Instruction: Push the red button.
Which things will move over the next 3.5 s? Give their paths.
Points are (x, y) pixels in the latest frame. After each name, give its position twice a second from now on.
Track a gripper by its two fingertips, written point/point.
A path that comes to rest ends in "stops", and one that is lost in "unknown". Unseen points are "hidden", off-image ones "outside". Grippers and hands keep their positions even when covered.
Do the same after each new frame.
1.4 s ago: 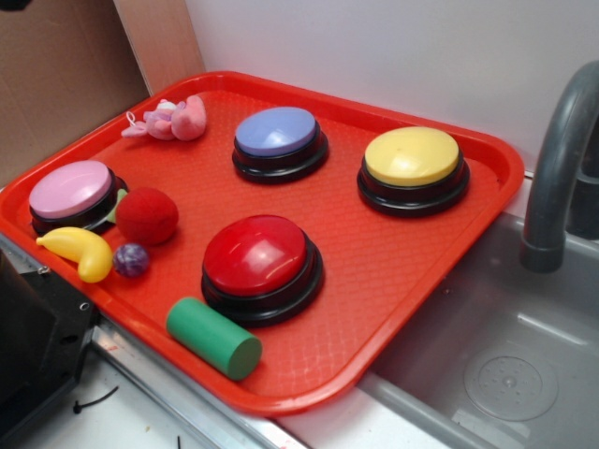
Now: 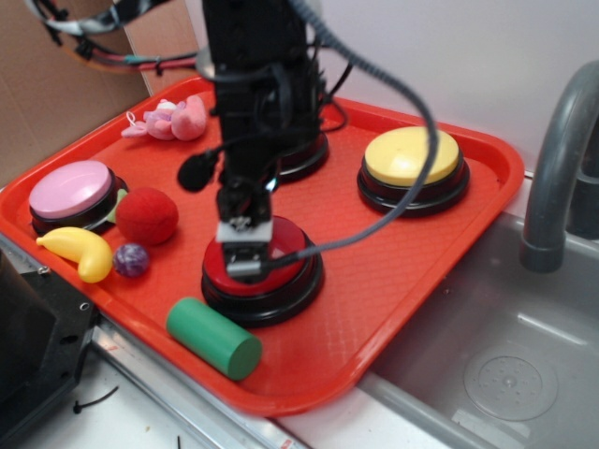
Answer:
robot's right gripper: (270, 189)/(267, 254) (287, 229)/(286, 290) (283, 222)/(279, 283) (256, 158)/(250, 220) (228, 129)/(229, 185) (211, 97)/(218, 148) (196, 87)/(206, 136) (188, 74)/(193, 126)

